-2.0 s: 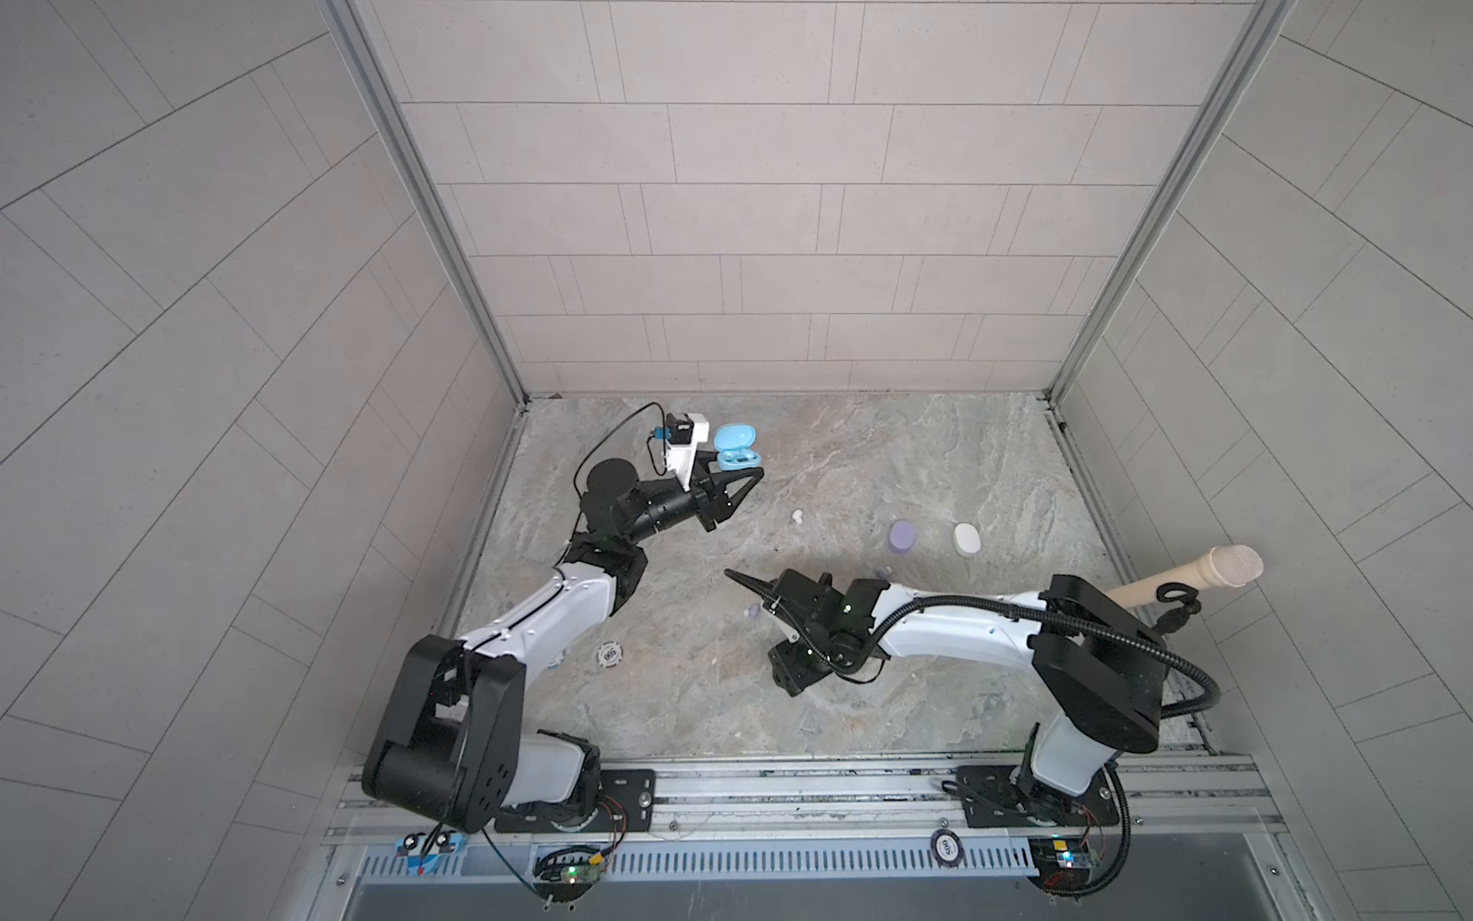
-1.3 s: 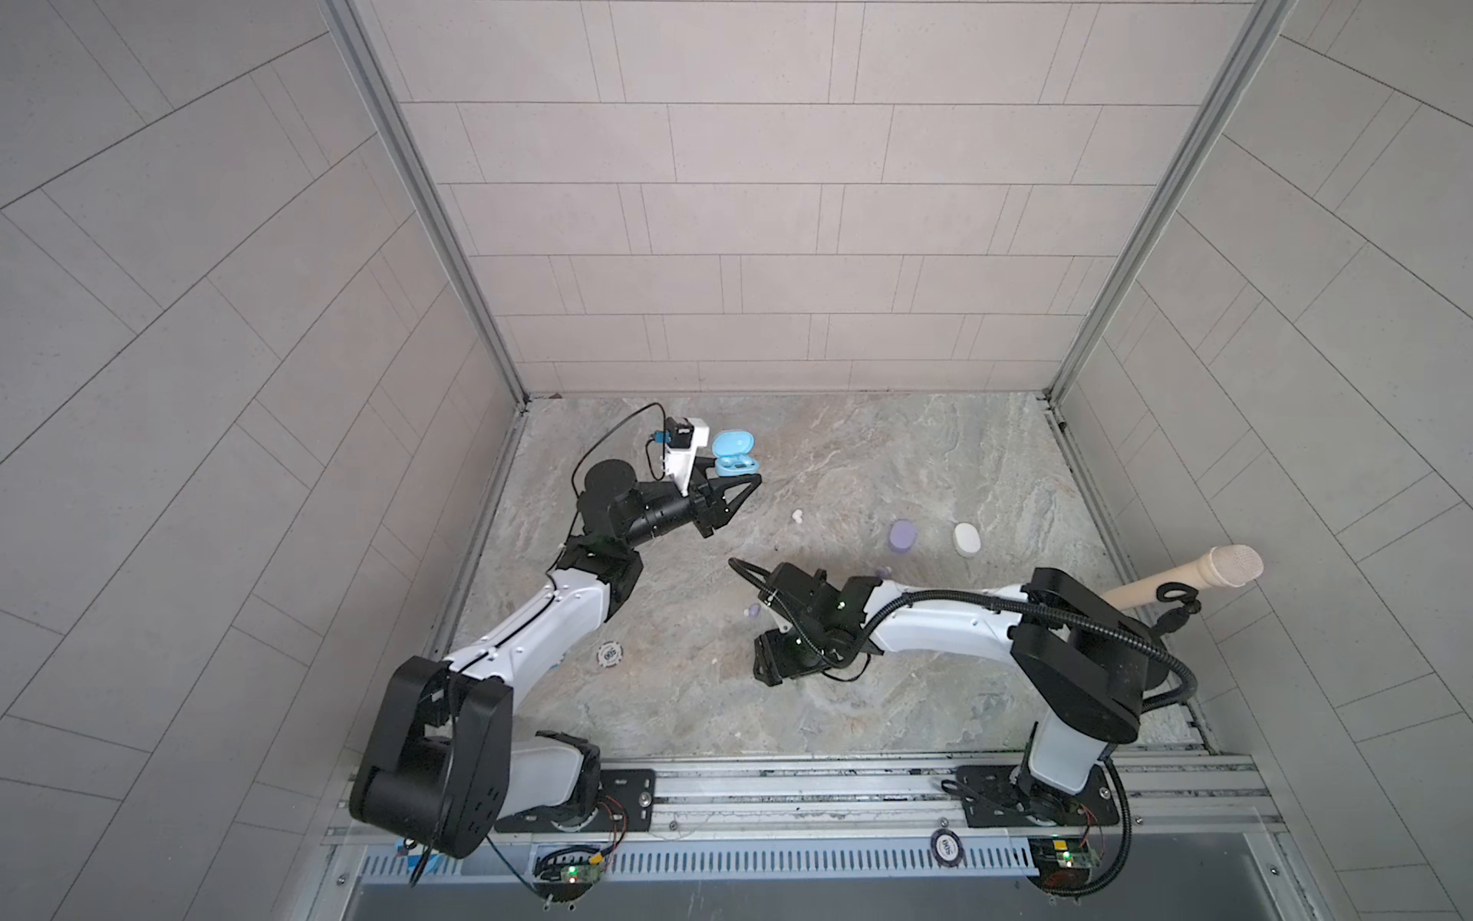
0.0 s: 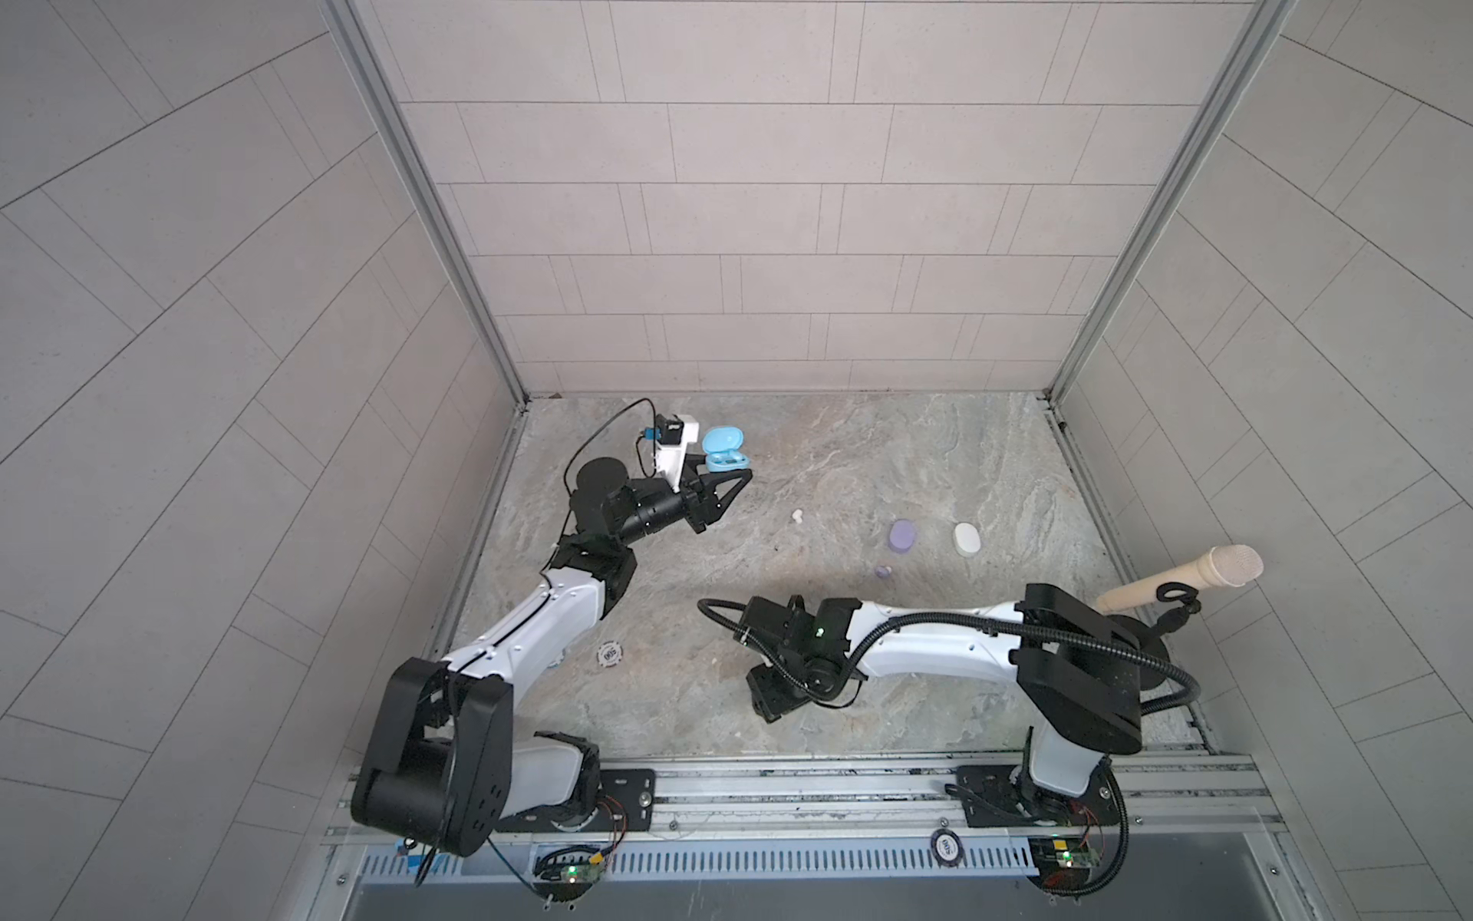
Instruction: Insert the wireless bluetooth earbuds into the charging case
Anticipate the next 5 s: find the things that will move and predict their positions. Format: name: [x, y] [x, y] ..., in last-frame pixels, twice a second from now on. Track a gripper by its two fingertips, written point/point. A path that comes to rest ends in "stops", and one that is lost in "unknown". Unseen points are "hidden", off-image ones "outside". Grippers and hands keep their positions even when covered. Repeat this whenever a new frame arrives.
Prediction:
blue charging case: [725, 449] [719, 446] [716, 444] [716, 444] [716, 444] [716, 445] [716, 447] [750, 470] [810, 509] [840, 527] [861, 539]
left gripper: [753, 472]/[739, 460] [747, 468]/[733, 458] [743, 465]/[730, 456] [743, 465]/[730, 456] [743, 465]/[730, 456] [743, 466]/[730, 457] [743, 467]/[730, 458] [778, 493]/[764, 481] [833, 536]/[824, 523] [861, 555]/[854, 541] [884, 566]/[877, 551]
right gripper: [755, 705]/[769, 721] [753, 696]/[764, 708] [753, 688]/[761, 697] [753, 683]/[760, 690] [753, 682]/[759, 688] [755, 684]/[761, 689] [759, 679]/[766, 684] [808, 624]/[813, 631] [847, 573]/[849, 578] [870, 543]/[870, 550] [866, 526]/[866, 533]

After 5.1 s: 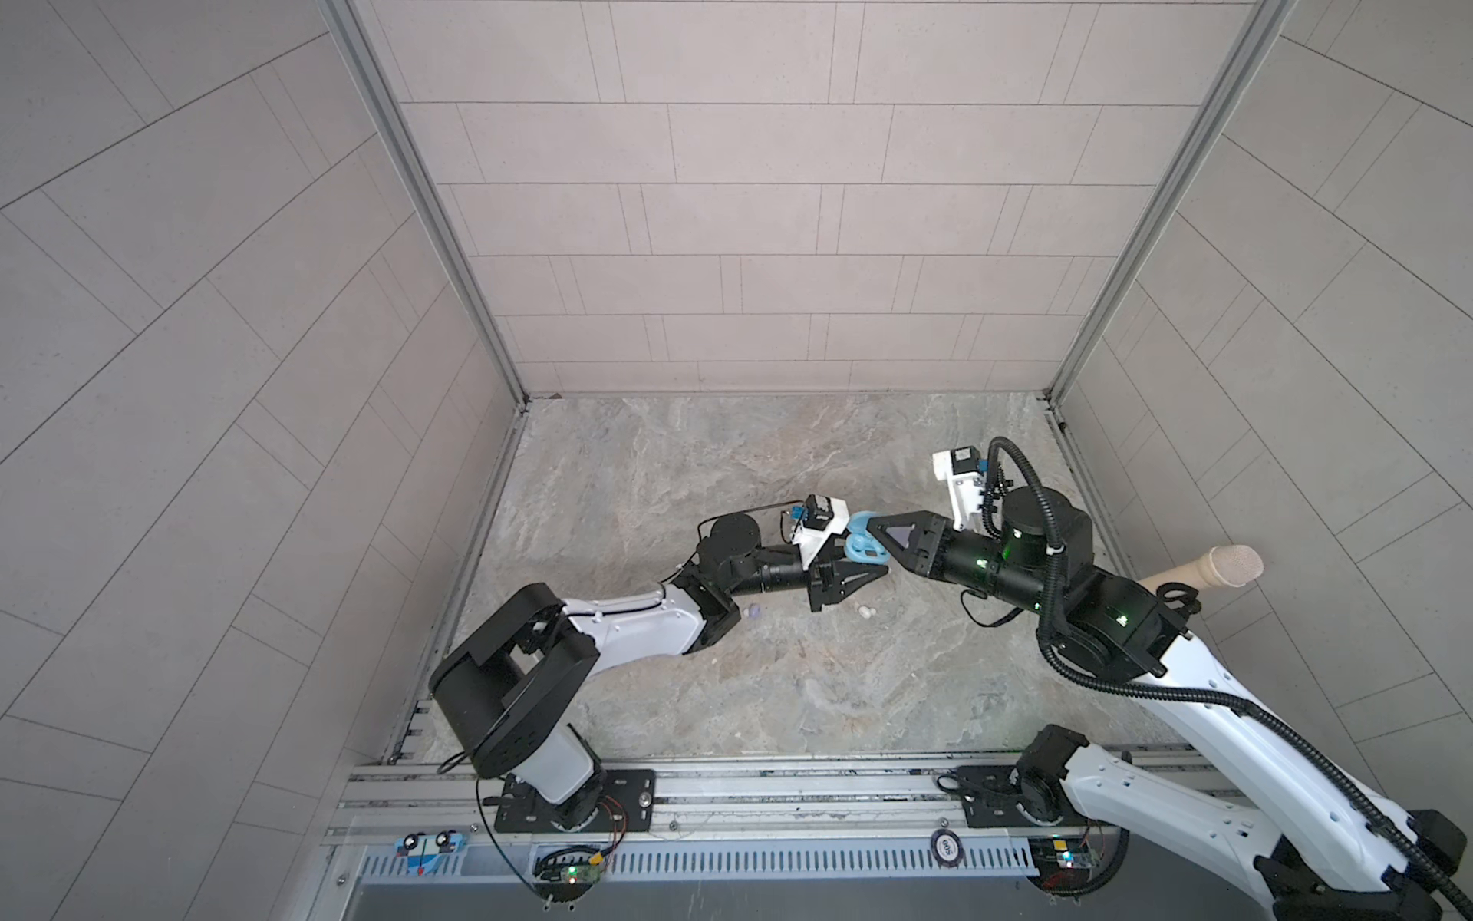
blue charging case: [865, 541] [870, 539] [870, 539] [869, 540] [867, 542] [864, 547] [861, 552] [860, 559] [858, 568] [854, 576] [852, 578]
left gripper: [888, 569]/[881, 553] [891, 569]/[884, 550] [890, 569]/[883, 551] [889, 570]/[882, 552] [888, 572]/[881, 554] [885, 577]/[879, 559] [882, 582]/[877, 564] [881, 585]/[876, 566] [879, 590]/[874, 572] stops
right gripper: [865, 523]/[865, 530] [856, 533]/[857, 540] [856, 534]/[859, 541] [868, 533]/[870, 540] [876, 532]/[878, 539] [872, 536]/[873, 542] [868, 539]/[868, 545] [868, 528]/[870, 535] [857, 532]/[860, 540] [848, 548]/[853, 565] [842, 565]/[849, 587]

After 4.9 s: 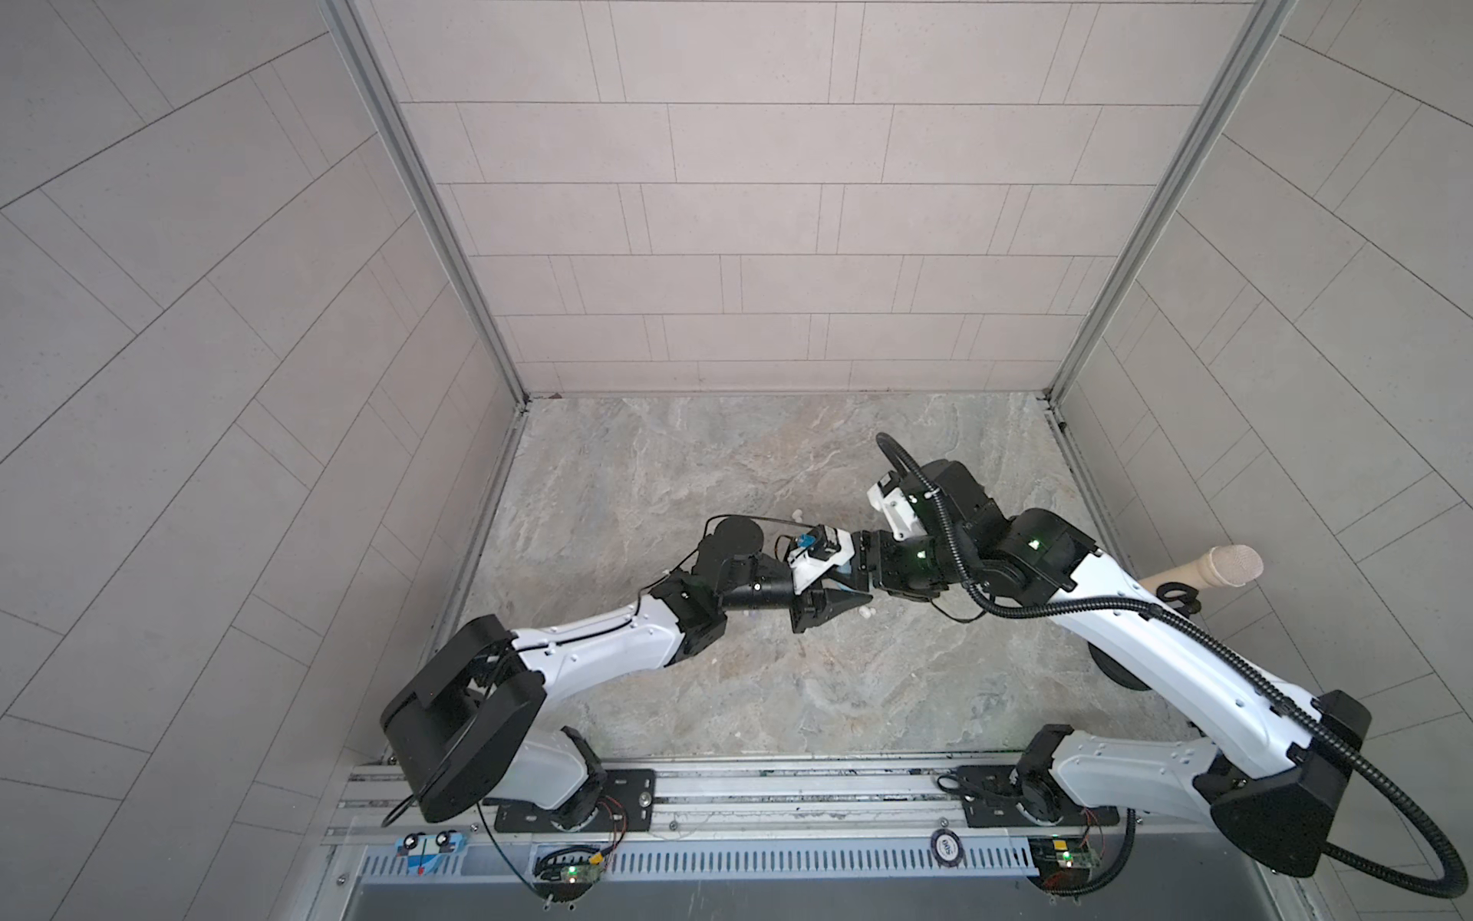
blue charging case: [852, 578] hidden hidden hidden hidden [1004, 644] stops
purple charging case: hidden hidden hidden [902, 534] [902, 534] [902, 534] [902, 534] [902, 534] hidden hidden [870, 511]
left gripper: [872, 596]/[868, 576] [872, 599]/[868, 575] [852, 582]/[838, 562] [823, 560]/[797, 548] [808, 549]/[779, 540] [798, 543]/[769, 535] [793, 537]/[763, 530] [799, 540]/[769, 533] stops
right gripper: [842, 564]/[849, 587] [840, 569]/[847, 587] [893, 582]/[897, 601] [966, 601]/[965, 619] [986, 616]/[982, 632] [987, 624]/[979, 639] [975, 602]/[966, 622] [938, 548]/[928, 572] [897, 519]/[888, 544] [855, 504]/[846, 527] [851, 485]/[851, 510]

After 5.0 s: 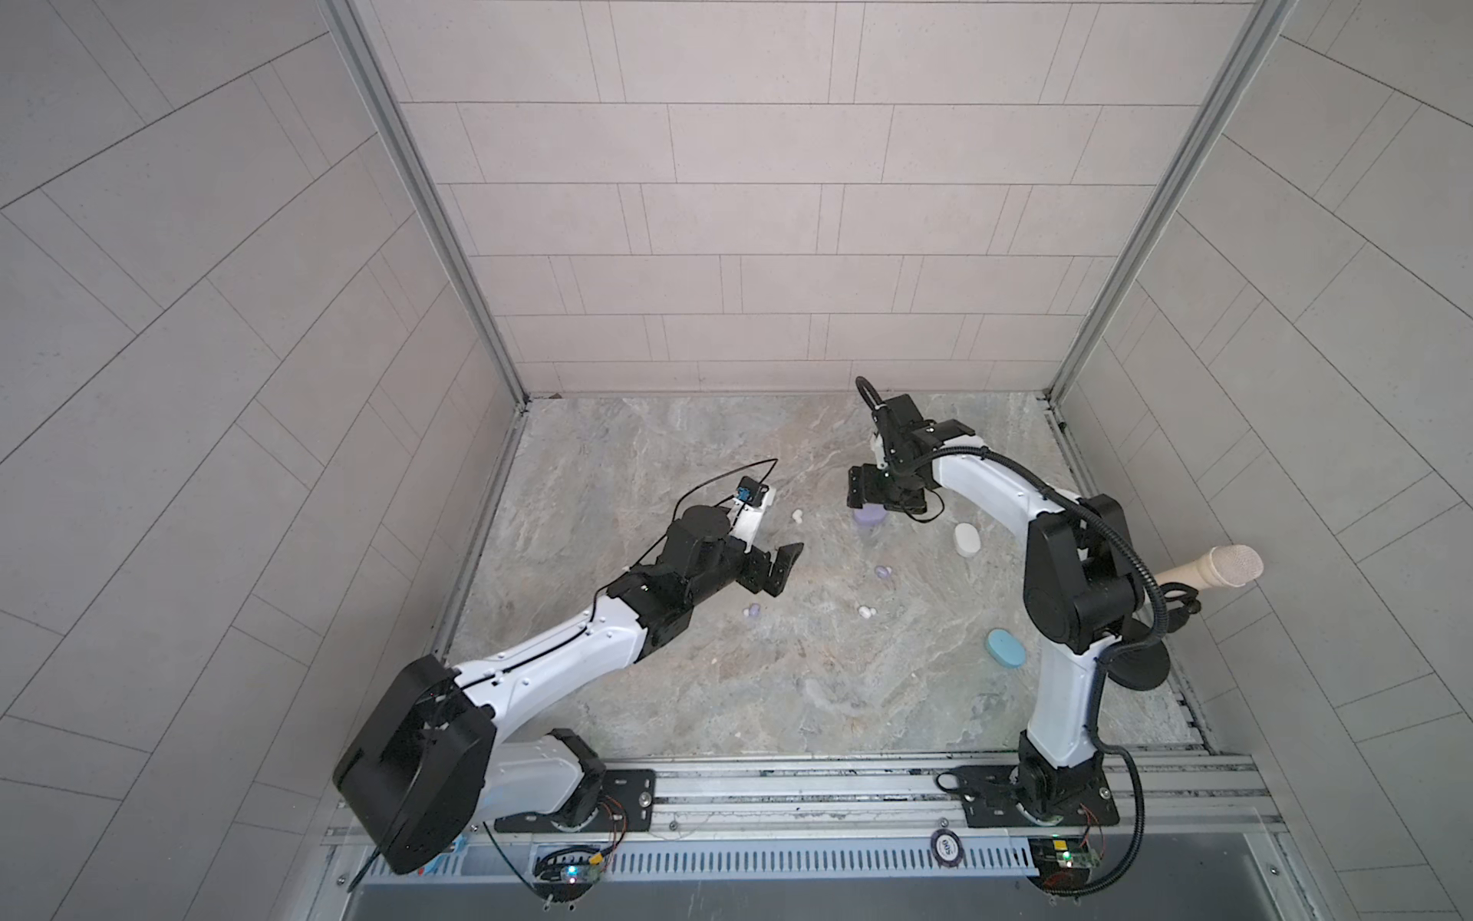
purple charging case: [870, 511] [868, 513] [868, 516] [869, 516] [872, 518] [887, 533] hidden [865, 589] stops
left gripper: [803, 543]/[773, 536] [803, 541]/[773, 534] [803, 539]/[773, 532] [803, 539]/[773, 532] [801, 541]/[771, 534] [829, 580]/[801, 560] [859, 626]/[840, 592] [880, 620]/[866, 583] [888, 613]/[874, 576] stops
right gripper: [852, 484]/[852, 509] [842, 490]/[845, 513] [840, 493]/[845, 516] [844, 495]/[847, 516] [849, 502]/[853, 518] [864, 521]/[869, 540] [865, 572]/[872, 588] [852, 580]/[862, 596] stops

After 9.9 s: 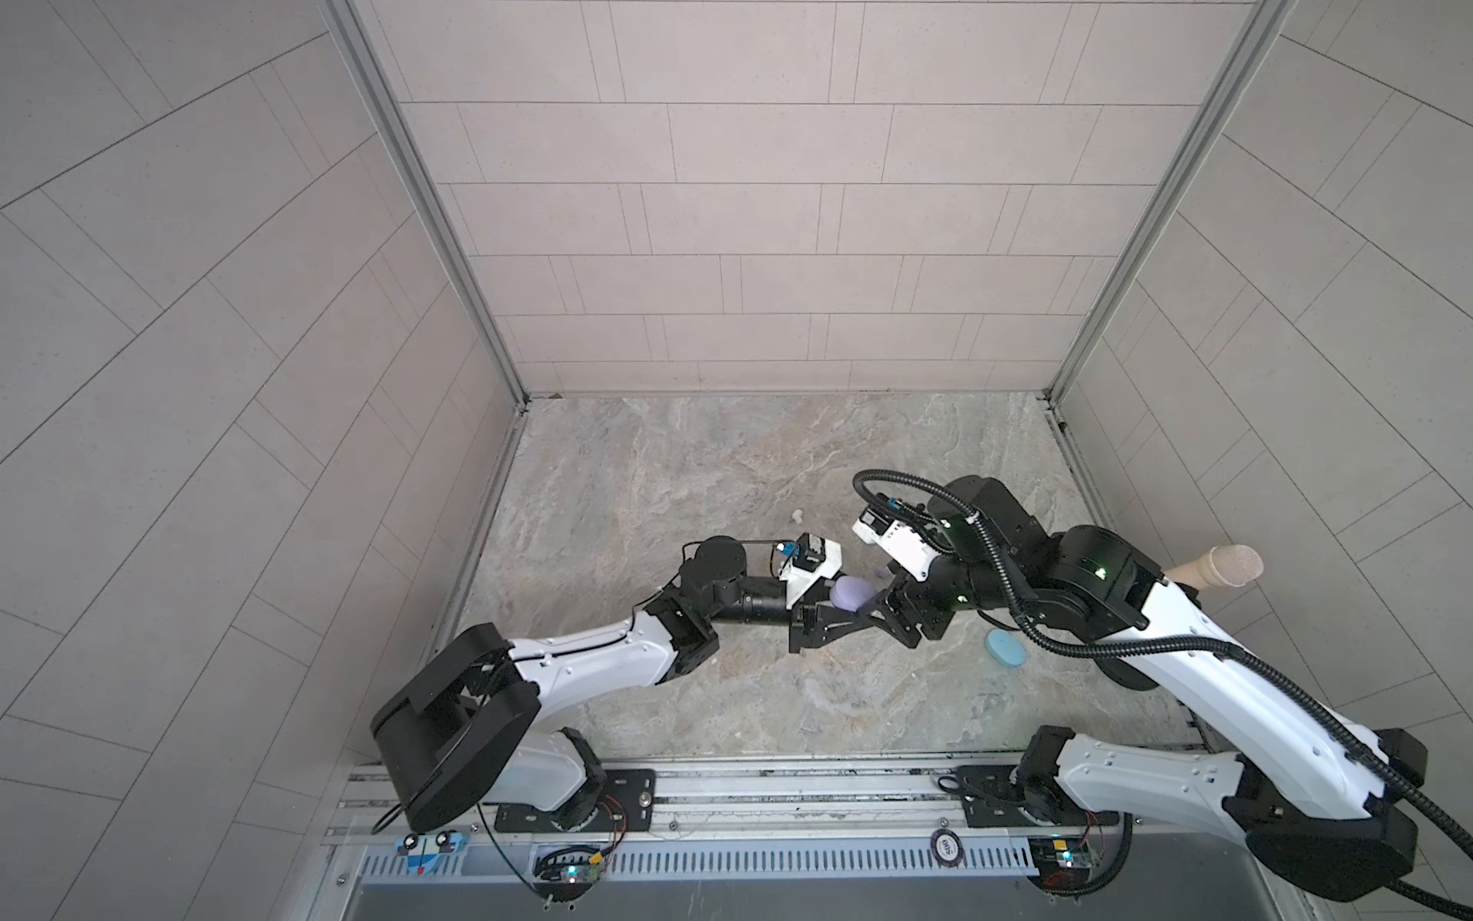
purple charging case: [852, 594] [850, 596] [847, 595] [840, 589] [828, 575] [820, 563] stops
left gripper: [875, 622]/[870, 601] [874, 622]/[867, 604] [870, 623]/[863, 606] [863, 619]/[857, 603] [851, 605]/[844, 589] [843, 592]/[837, 576] stops
right gripper: [858, 606]/[872, 619] [859, 596]/[873, 611] [862, 581]/[874, 598] [866, 569]/[877, 587] [875, 562]/[885, 581] [873, 572]/[881, 588] [864, 585]/[870, 596] [863, 589]/[872, 601] [858, 580]/[867, 592] [852, 568]/[861, 580] [845, 556]/[854, 567]

